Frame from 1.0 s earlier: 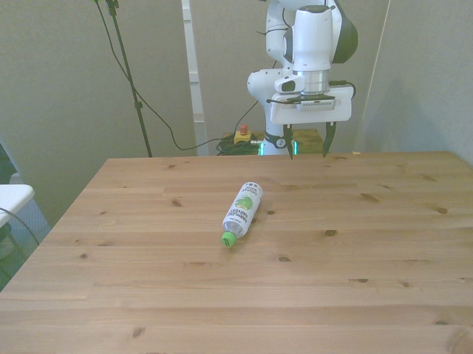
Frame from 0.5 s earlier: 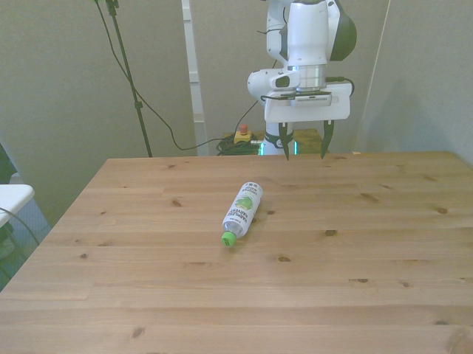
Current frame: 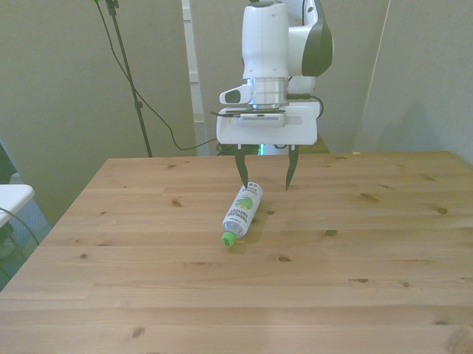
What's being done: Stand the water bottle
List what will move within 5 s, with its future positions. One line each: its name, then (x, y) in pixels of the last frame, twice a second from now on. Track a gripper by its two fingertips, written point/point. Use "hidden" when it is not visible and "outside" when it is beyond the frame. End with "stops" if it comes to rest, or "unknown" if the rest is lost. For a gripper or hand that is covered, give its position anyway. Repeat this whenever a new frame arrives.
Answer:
white bottle with green cap: (242, 212) (242, 212) (242, 212) (243, 212) (246, 213) (255, 214) (252, 202) (257, 190) (270, 197) stops
robot gripper: (246, 190)/(287, 190) (215, 213)/(253, 218) (214, 238)/(250, 246) (217, 248)/(250, 255) (225, 248)/(251, 254) (232, 248)/(248, 251) (228, 225)/(245, 226) (245, 165)/(264, 167) (261, 172)/(279, 175) (260, 176)/(278, 179) (256, 173)/(276, 175)

